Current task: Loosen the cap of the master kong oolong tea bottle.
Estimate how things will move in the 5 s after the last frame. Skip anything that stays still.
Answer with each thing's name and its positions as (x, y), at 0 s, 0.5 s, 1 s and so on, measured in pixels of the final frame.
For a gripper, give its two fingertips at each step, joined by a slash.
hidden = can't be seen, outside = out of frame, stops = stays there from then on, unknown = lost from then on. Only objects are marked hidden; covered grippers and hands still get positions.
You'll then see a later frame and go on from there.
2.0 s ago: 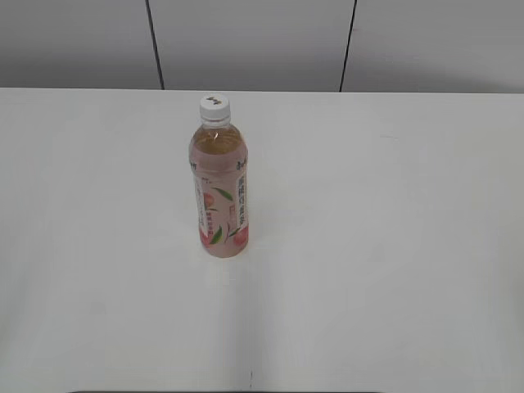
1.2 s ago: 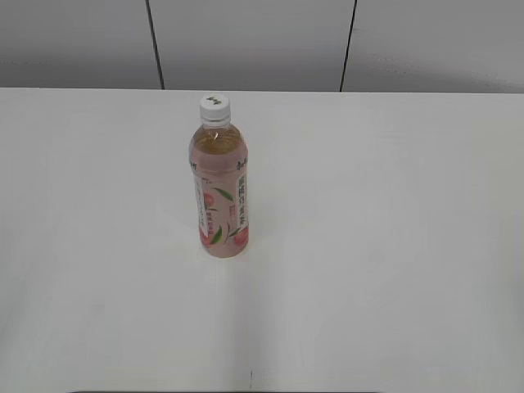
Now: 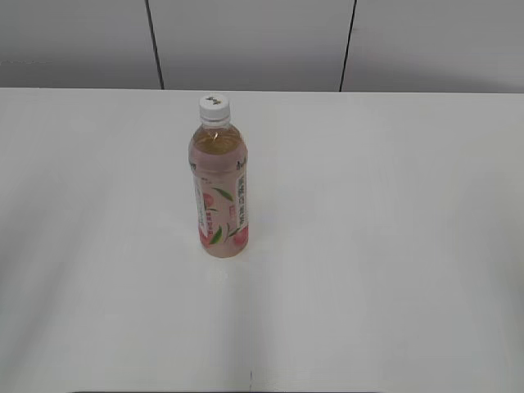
pink oolong tea bottle: (220, 185) (220, 185) (220, 185) (220, 185) (220, 185) (220, 185) (220, 185) (222, 186) (228, 189) (227, 191) (228, 193)
white bottle cap: (215, 106) (215, 106) (215, 106) (215, 106) (215, 106) (215, 106) (215, 106) (217, 108) (226, 113) (232, 116) (239, 119)
robot's left gripper: outside outside/(35, 92) (69, 140)/(112, 161) (109, 178)/(147, 203) (167, 248)/(203, 277) (192, 210)/(230, 234) (202, 180)/(239, 199) (224, 156)/(255, 173) (230, 159)/(257, 175) (232, 161)/(258, 181) (235, 163)/(260, 185)
robot's right gripper: outside outside (501, 39)/outside (466, 6)/(491, 2) outside outside outside outside (326, 68)/(355, 54) (280, 15)/(323, 15) (237, 78)/(282, 89)

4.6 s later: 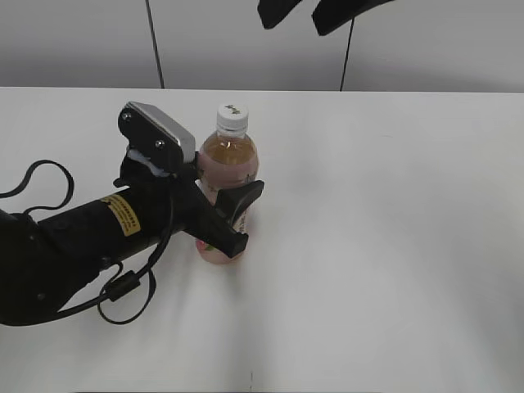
white bottle cap: (232, 116) (239, 119) stops
robot's right gripper: (270, 24)/(314, 29) (232, 87)/(277, 99) (235, 96)/(270, 91) (251, 108)/(259, 80) (223, 85)/(217, 46) (242, 90)/(224, 48) (250, 103)/(237, 64) (220, 78)/(263, 86) (229, 91)/(269, 107) (223, 103)/(262, 120) (214, 112)/(254, 126)

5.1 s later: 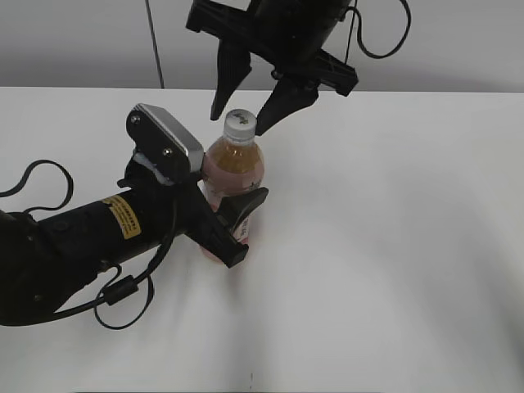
white bottle cap: (240, 123) (241, 123) (243, 124) (244, 124) (244, 122) (245, 121) (246, 118) (252, 111) (249, 113) stops
robot's right gripper: (219, 113)/(255, 125) (229, 116)/(256, 124) (231, 120)/(255, 120) (240, 126)/(252, 113) (251, 129)/(248, 109) (255, 130)/(235, 111) (257, 130)/(231, 118) (267, 115)/(241, 106) (275, 114)/(235, 100) (275, 115)/(230, 73) (261, 75)/(259, 27)

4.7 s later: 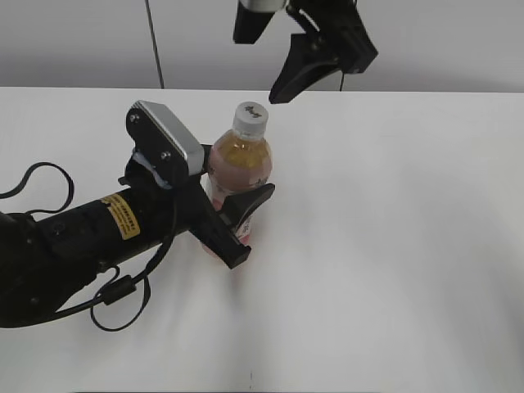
white bottle cap: (251, 116) (251, 116) (251, 113) (248, 112) (246, 110) (250, 112) (251, 112) (250, 111) (258, 104) (276, 81) (309, 62)
robot's left gripper: (243, 156)/(268, 182) (243, 155)/(268, 181) (243, 152)/(268, 178) (243, 152)/(267, 177) (241, 149)/(266, 175) (242, 150)/(267, 176) (242, 151)/(267, 177) (240, 150)/(265, 175) (239, 151)/(264, 176) (241, 146)/(266, 171) (245, 146)/(270, 172)
robot's right gripper: (280, 92)/(249, 42) (236, 65)/(264, 36) (223, 42)/(284, 70) (216, 94)/(267, 116) (231, 100)/(260, 111) (234, 105)/(258, 105) (240, 113)/(249, 98) (244, 117)/(236, 96) (272, 114)/(249, 97) (282, 101)/(259, 85) (313, 78)/(294, 58)

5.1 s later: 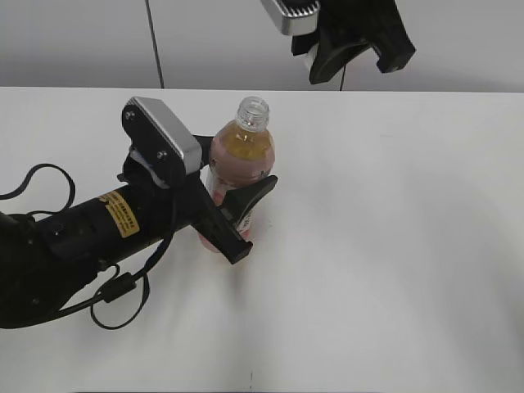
pink oolong tea bottle: (235, 180) (225, 179) (211, 173) (214, 181) (216, 186) (213, 188) stops
white bottle cap: (318, 58) (340, 115) (340, 168) (339, 203) (333, 227) stops
robot's left gripper: (245, 147)/(270, 174) (232, 145)/(260, 163) (211, 136)/(240, 148) (215, 152)/(243, 166) (219, 153)/(247, 169) (217, 157)/(244, 172) (212, 160)/(244, 180) (203, 161)/(238, 182) (160, 153)/(199, 176) (110, 161)/(152, 178) (61, 153)/(107, 169)
robot's right gripper: (321, 76)/(306, 55) (335, 117)/(338, 101) (328, 188)/(338, 177) (331, 210)/(341, 202) (320, 227)/(334, 216) (312, 229)/(332, 215) (308, 229)/(329, 216) (306, 226)/(329, 212) (305, 198)/(331, 184) (306, 162)/(338, 152) (322, 129)/(357, 119)

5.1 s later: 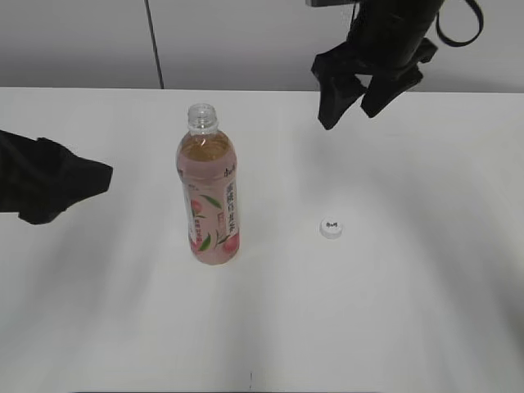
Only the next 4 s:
robot's left gripper: (50, 153)/(97, 168) (5, 184)/(53, 195) outside outside stops
robot's right gripper: (332, 127)/(366, 116) (437, 150)/(477, 138) outside outside outside stops

